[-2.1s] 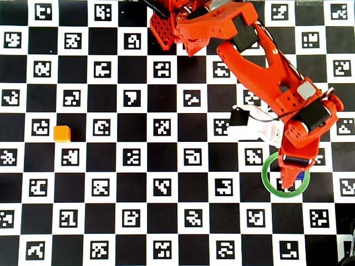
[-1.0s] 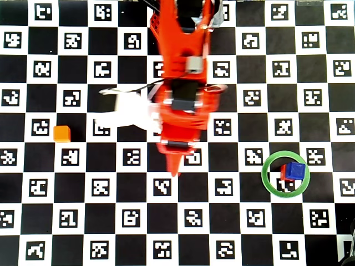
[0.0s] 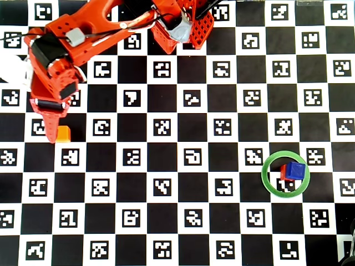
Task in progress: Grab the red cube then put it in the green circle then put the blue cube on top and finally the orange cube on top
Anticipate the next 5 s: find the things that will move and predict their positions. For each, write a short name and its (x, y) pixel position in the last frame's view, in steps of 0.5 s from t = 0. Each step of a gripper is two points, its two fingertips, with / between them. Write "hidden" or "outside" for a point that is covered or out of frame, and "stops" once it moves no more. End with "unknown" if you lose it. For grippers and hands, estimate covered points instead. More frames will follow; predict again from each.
orange cube: (62, 134) (62, 134) (62, 134) (62, 134) hidden hidden hidden hidden hidden hidden (278, 144)
red gripper: (53, 142)/(58, 109) (54, 150)/(57, 115) (56, 157)/(56, 122) (59, 163)/(57, 127) (63, 167)/(59, 130) (65, 150)/(60, 129) (71, 142)/(67, 128) (119, 141)/(117, 128) (193, 141)/(192, 127) (252, 143)/(250, 128) (281, 151)/(279, 137)

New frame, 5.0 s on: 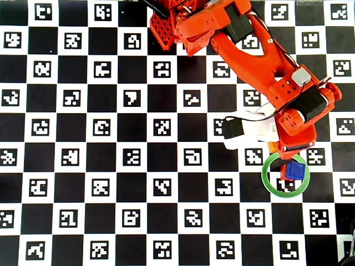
orange cube: (278, 144) (285, 151) (292, 158) (300, 166) (297, 168) stops
red gripper: (281, 151)/(279, 137) (287, 159)/(286, 144) (293, 166)/(293, 152) (300, 173)/(300, 159) (297, 176)/(297, 161) (299, 177)/(299, 162) (299, 180)/(298, 162) (304, 196)/(299, 161) (302, 199)/(298, 161) (286, 189)/(280, 151) (269, 179)/(262, 141)

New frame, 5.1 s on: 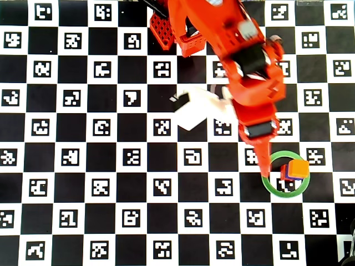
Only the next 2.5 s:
red gripper: (266, 177)/(258, 139) (231, 134)/(225, 119) (202, 111)/(197, 110) (188, 113)/(184, 113) (185, 106)/(181, 105) (185, 98)/(181, 97)

